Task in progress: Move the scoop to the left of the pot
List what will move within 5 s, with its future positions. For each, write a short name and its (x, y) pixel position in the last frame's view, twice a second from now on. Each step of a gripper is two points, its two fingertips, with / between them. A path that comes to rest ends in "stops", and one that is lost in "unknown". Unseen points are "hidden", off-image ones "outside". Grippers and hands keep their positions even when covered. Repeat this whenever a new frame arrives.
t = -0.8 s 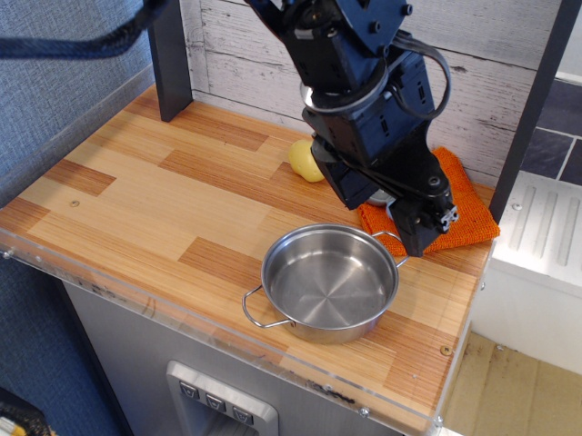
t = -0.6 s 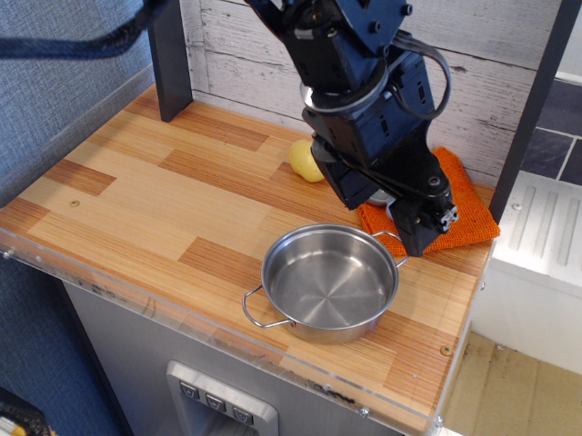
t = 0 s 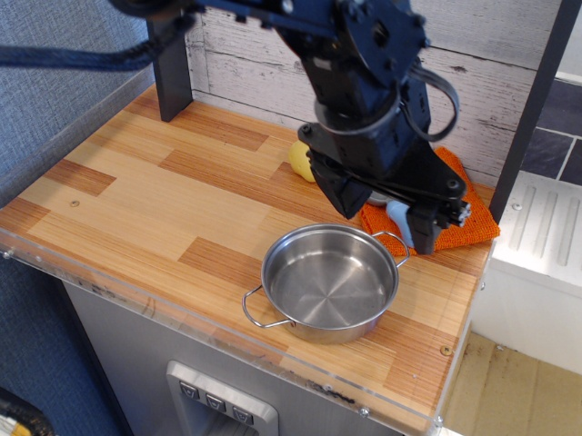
blue-handled gray scoop: (395, 209) (395, 209) (395, 209) (395, 209) (395, 209) (395, 209) (396, 211) (397, 209) (390, 173) (344, 132) (270, 149)
black robot gripper: (348, 217)/(425, 253) (373, 219)/(457, 231) (410, 209)/(491, 203) (401, 216)/(473, 198) (397, 233)/(458, 204) (392, 240)/(441, 218) (398, 240)/(431, 224) (400, 235)/(427, 223) (385, 198)/(417, 188) (329, 159)/(365, 150) (254, 174)/(292, 169)

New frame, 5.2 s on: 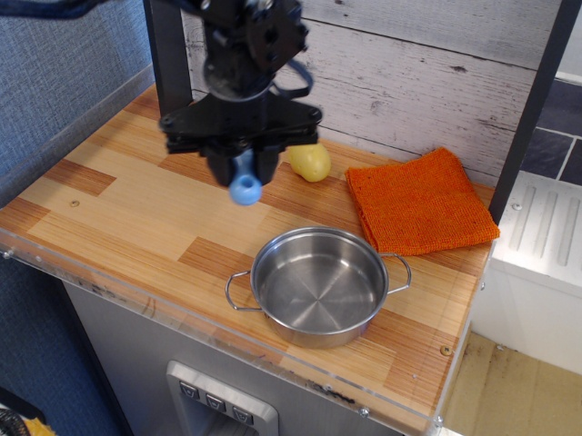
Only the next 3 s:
blue-handled gray scoop: (241, 161) (210, 181) (207, 200) (205, 219) stops
black robot gripper: (225, 185)/(264, 183) (194, 205)/(232, 202) (192, 225)/(231, 218) (190, 245)/(231, 233) (192, 248)/(256, 231) (202, 219)/(275, 203) (202, 168)/(280, 153)

